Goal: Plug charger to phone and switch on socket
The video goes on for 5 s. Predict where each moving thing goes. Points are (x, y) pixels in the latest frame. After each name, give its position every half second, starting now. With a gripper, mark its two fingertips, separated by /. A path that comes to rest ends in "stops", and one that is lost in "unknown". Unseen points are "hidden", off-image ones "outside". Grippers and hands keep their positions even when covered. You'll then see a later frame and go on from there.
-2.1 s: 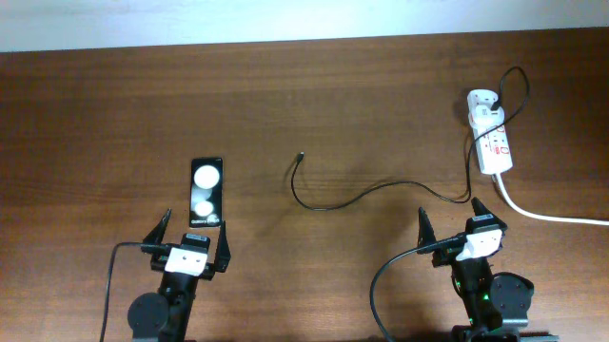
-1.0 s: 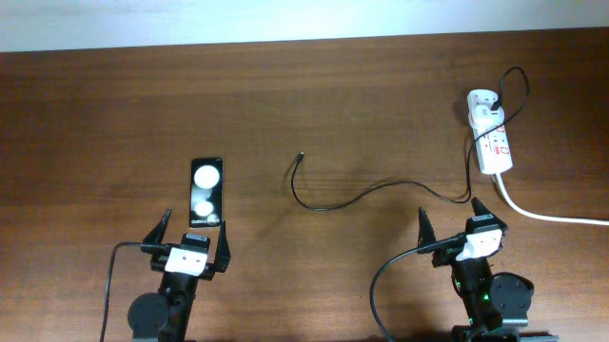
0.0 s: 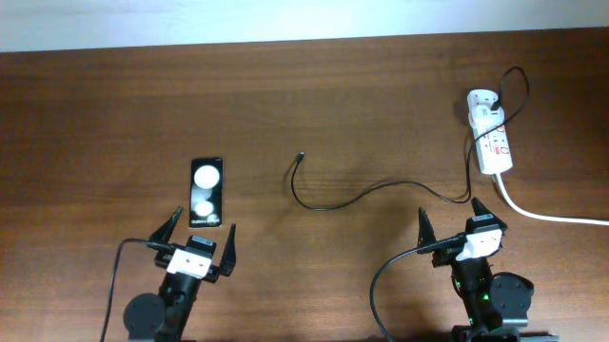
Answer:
black Galaxy phone: (207, 192) (207, 192) (207, 192) (207, 192) (207, 192) (207, 192) (207, 192) (219, 183) (235, 171) (259, 158) (268, 157)
robot's left gripper: (181, 208)/(231, 224) (178, 152)/(228, 172) (189, 149)/(232, 156) (182, 185)/(224, 180) (186, 199)/(227, 195) (189, 198)/(224, 195) (191, 198)/(223, 195) (196, 194)/(226, 190) (215, 180)/(243, 173) (251, 166)/(270, 153) (259, 168)/(274, 146)

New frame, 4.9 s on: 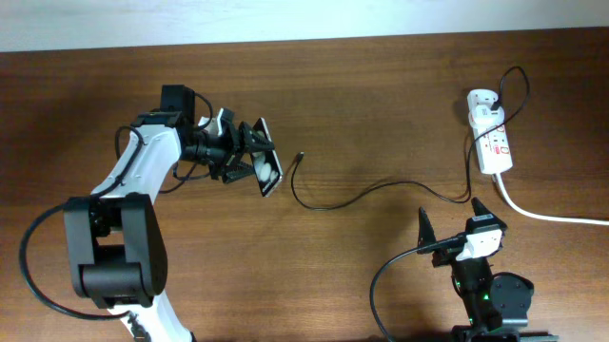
black Galaxy phone: (266, 158) (272, 156) (276, 152) (280, 149) (280, 146) stops
robot's left gripper: (257, 169)/(272, 147) (265, 168)/(276, 141) (277, 163)/(280, 129) (279, 161)/(279, 125) (278, 164)/(278, 129) stops

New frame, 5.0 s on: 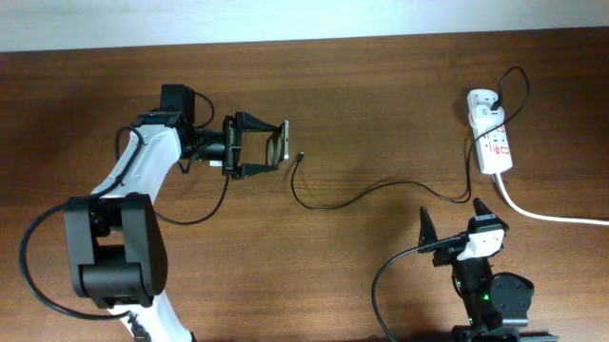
black Galaxy phone: (279, 143) (273, 143) (265, 147) (273, 152) (281, 157) (287, 160) (287, 159) (287, 158) (322, 154) (380, 147) (397, 130)
robot's left gripper: (277, 165)/(277, 131) (273, 161)/(273, 127) (265, 163)/(268, 131) (271, 172)/(277, 140) (282, 175)/(287, 144) (292, 177)/(298, 145) (293, 178)/(299, 146) (290, 174)/(295, 142) (295, 180)/(304, 139) (267, 150)/(279, 112) (298, 115)/(306, 93)
robot's right gripper: (423, 208)/(473, 200) (432, 196)/(483, 188) (395, 139)/(431, 125) (334, 148)/(363, 154) (309, 150)/(330, 156) (293, 159)/(309, 162) (293, 162)/(297, 163) (292, 157)/(292, 158) (304, 156)/(305, 156) (372, 135)/(372, 136) (404, 134)/(404, 134)

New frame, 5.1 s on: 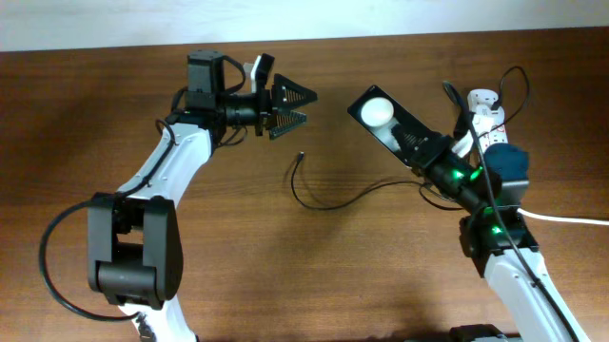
black Galaxy phone: (391, 125) (377, 116) (363, 107) (355, 101) (353, 97) (321, 93) (291, 94) (265, 97) (243, 98) (242, 93) (242, 92)
robot's left gripper: (304, 117)/(313, 95) (344, 113)/(355, 88) (350, 91)/(356, 75) (351, 86)/(354, 77) (352, 82)/(352, 81) (311, 76)/(311, 75) (291, 76)/(291, 75) (251, 79)/(251, 78) (244, 83)/(244, 82) stops
robot's right gripper: (397, 130)/(397, 130) (380, 105)/(380, 105) (356, 109)/(356, 109) (357, 105)/(357, 105) (358, 96)/(354, 109) (357, 95)/(353, 123) (343, 140)/(357, 167) (339, 172)/(365, 189) stops

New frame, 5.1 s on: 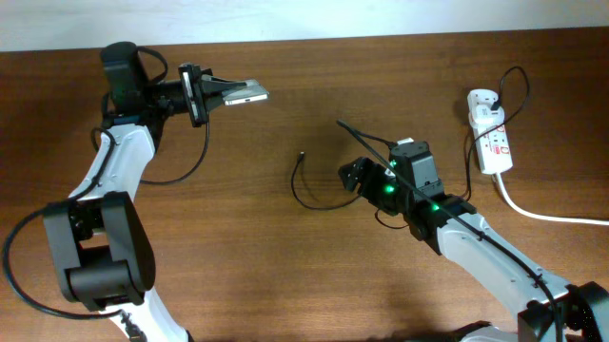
black Galaxy phone: (242, 92) (239, 94) (236, 95) (221, 94) (203, 92) (203, 92) (218, 94) (255, 99) (275, 103) stops
black charger cable: (419, 184) (419, 184) (419, 184) (419, 184) (419, 184) (419, 184) (432, 175) (427, 171) (418, 173) stops
robot's left gripper: (245, 88)/(245, 86) (245, 85)/(244, 83) (243, 81)/(243, 80) (200, 77)/(200, 76) (201, 77)/(200, 76) (201, 77)/(200, 76) (202, 77)/(202, 76) (259, 82)/(259, 82) (276, 88)/(276, 87) stops
robot's right gripper: (341, 171)/(368, 188) (341, 171)/(370, 187) (331, 170)/(355, 180) (296, 149)/(314, 154) (295, 163)/(306, 167) (293, 168)/(295, 169) (312, 143)/(312, 143) (335, 154)/(335, 154) (295, 175)/(295, 175) stops

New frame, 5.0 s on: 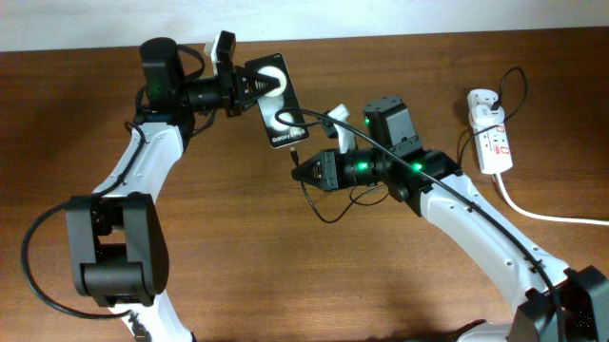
black Galaxy phone: (277, 101) (279, 103) (282, 102) (280, 107) (278, 125) (282, 148) (291, 169) (292, 175) (288, 177) stops
black charger cable: (417, 172) (417, 171) (417, 171) (416, 171) (413, 177) (411, 184) (412, 189) (413, 190) stops
robot's left gripper: (278, 84)/(278, 83) (279, 86)/(279, 85) (285, 86)/(285, 86) (285, 84)/(285, 83) (280, 86)/(280, 86) (279, 132)/(280, 132) (290, 154)/(291, 154) (291, 165)/(298, 157) (258, 164)/(288, 145) (213, 77)/(255, 63) (213, 78)/(255, 64)
robot's right gripper: (295, 175)/(295, 175) (294, 174)/(295, 174) (295, 171)/(295, 171) (296, 167)/(297, 167) (293, 174)/(313, 172) (295, 172)/(321, 170) (296, 172)/(322, 170) (296, 172)/(322, 170) (296, 172)/(323, 171) (312, 184)/(337, 180) (512, 133)/(515, 135)

